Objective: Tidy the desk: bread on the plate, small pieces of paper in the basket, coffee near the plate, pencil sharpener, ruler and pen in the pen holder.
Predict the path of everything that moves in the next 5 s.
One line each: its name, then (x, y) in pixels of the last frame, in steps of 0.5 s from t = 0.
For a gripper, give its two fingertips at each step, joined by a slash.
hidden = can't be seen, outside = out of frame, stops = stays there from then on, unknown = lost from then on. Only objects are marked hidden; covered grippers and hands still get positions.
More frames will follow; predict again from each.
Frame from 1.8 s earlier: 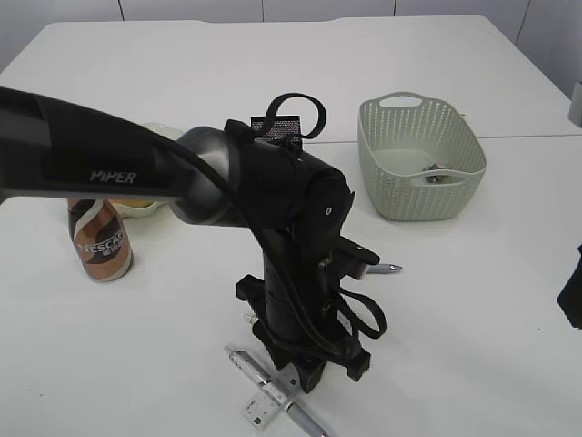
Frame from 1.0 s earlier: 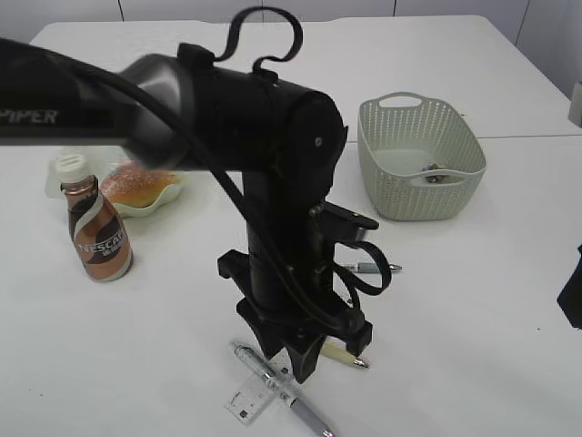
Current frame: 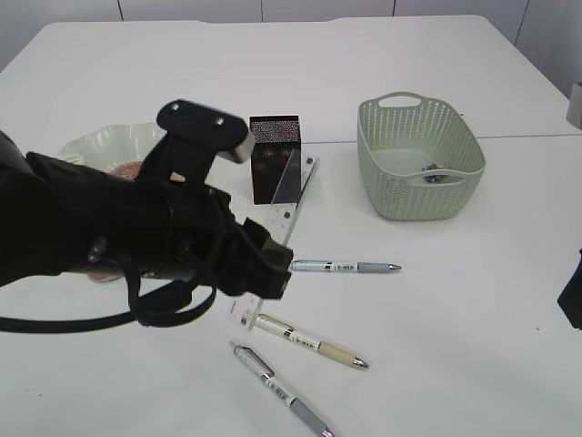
clear plastic ruler: (274, 239) (274, 112) (276, 59) (279, 66) (273, 83) (273, 127) (278, 146) stops
robot's left gripper: (262, 251)/(283, 262) (251, 71)/(272, 74) (283, 65)/(301, 67) (272, 75)/(288, 76) (268, 101)/(284, 102) (264, 107)/(286, 109) (255, 102)/(279, 103) (181, 59)/(211, 61) (40, 98)/(80, 104) outside/(22, 47) outside
robot's right gripper: (572, 315)/outside (572, 315)/outside (575, 316)/outside (580, 316)/outside outside outside outside (554, 293)/outside (460, 268)/(490, 243) (388, 214)/(404, 188) (378, 258)/(375, 228)

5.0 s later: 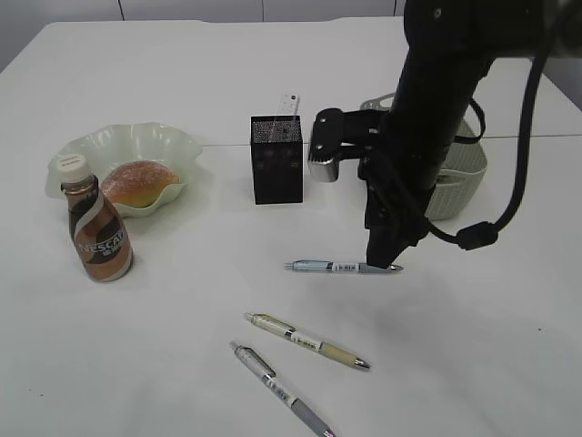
light blue pen: (343, 267) (343, 267) (343, 267) (343, 267) (343, 267) (343, 267) (345, 270) (347, 273) (348, 271) (339, 247) (339, 248)
robot's right gripper: (376, 261)/(373, 231) (341, 262)/(337, 233) (341, 275)/(336, 247) (349, 279)/(345, 252) (347, 283)/(343, 257) (342, 284)/(339, 258) (339, 284)/(337, 258) (338, 275)/(337, 266) (344, 280)/(344, 276) (331, 243)/(335, 241) (324, 245)/(328, 243)

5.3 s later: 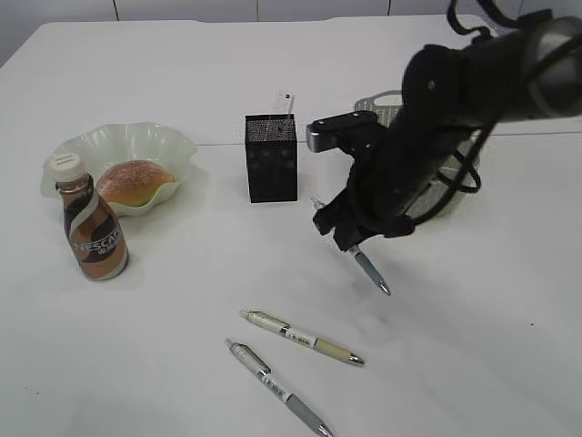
light blue pen: (351, 246) (369, 176) (373, 86) (338, 85) (303, 85) (275, 93) (273, 132) (272, 154) stops
robot's right gripper: (342, 242)/(346, 240) (378, 203)/(384, 201) (372, 89)/(378, 87) (324, 49)/(330, 49) (283, 69)/(288, 68) (274, 87)/(283, 86) (269, 101)/(290, 97) (294, 141)/(316, 135) (297, 252)/(317, 239) (287, 323)/(301, 301) (294, 306)/(303, 282)

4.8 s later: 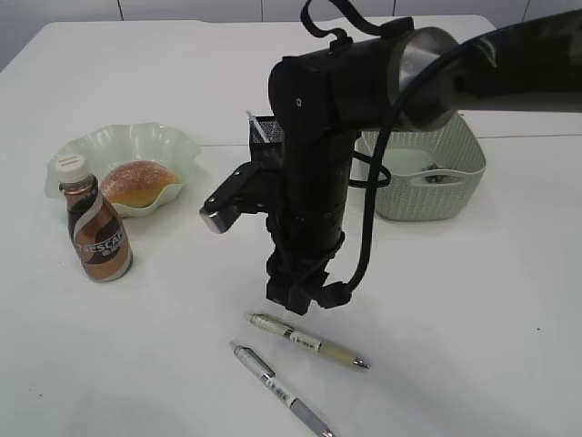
beige pen: (306, 341) (306, 341) (306, 341) (306, 341) (306, 341) (308, 342) (315, 345) (317, 341) (311, 309) (297, 213) (275, 73)
robot's right gripper: (295, 309)/(306, 286) (295, 310)/(304, 286) (292, 345)/(302, 322) (295, 356)/(305, 333) (294, 354)/(304, 332) (298, 346)/(306, 330) (301, 339)/(304, 334) (308, 345)/(312, 341) (306, 316)/(311, 312) (296, 216)/(302, 213) (277, 70)/(283, 69)

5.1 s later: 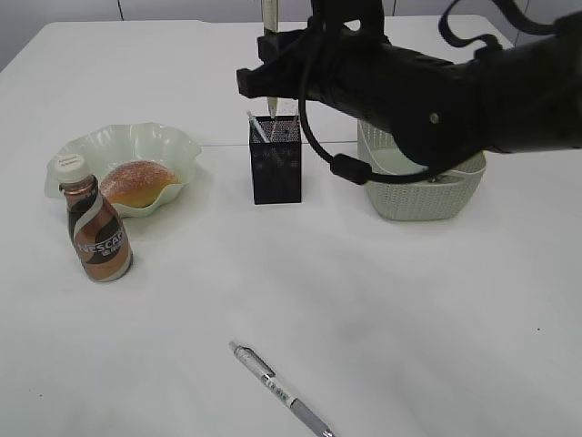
beige pen: (271, 49) (266, 63) (275, 104) (273, 128) (272, 146) (272, 146) hidden hidden hidden (272, 146) (272, 146)
robot's right gripper: (272, 54)/(278, 52) (280, 63)/(285, 62) (273, 91)/(278, 90) (266, 114)/(284, 109) (262, 119)/(289, 111) (272, 185)/(302, 180) (266, 250)/(299, 235) (233, 331)/(266, 305) (249, 376)/(281, 350) (253, 398)/(284, 371) (254, 396)/(285, 370)

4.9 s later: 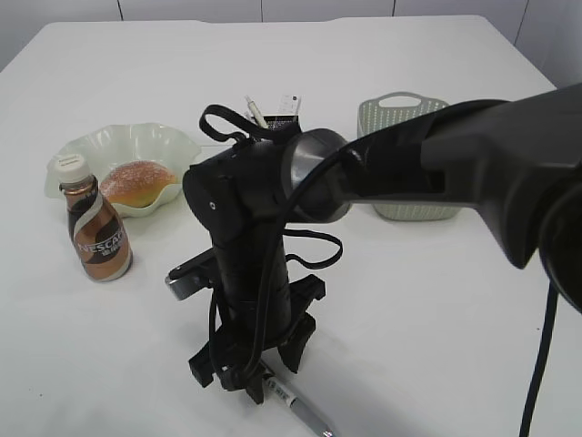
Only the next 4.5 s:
grey pen: (282, 390) (282, 390) (283, 389) (284, 389) (285, 388) (289, 382) (286, 355) (262, 279) (248, 135) (247, 68)
robot's right gripper: (254, 396)/(285, 370) (255, 395)/(286, 369) (255, 395)/(286, 368) (261, 394)/(288, 370) (273, 384)/(279, 378) (270, 376)/(277, 370) (265, 337)/(271, 331) (245, 274)/(252, 269) (244, 125)/(252, 122) (240, 45)/(247, 43)

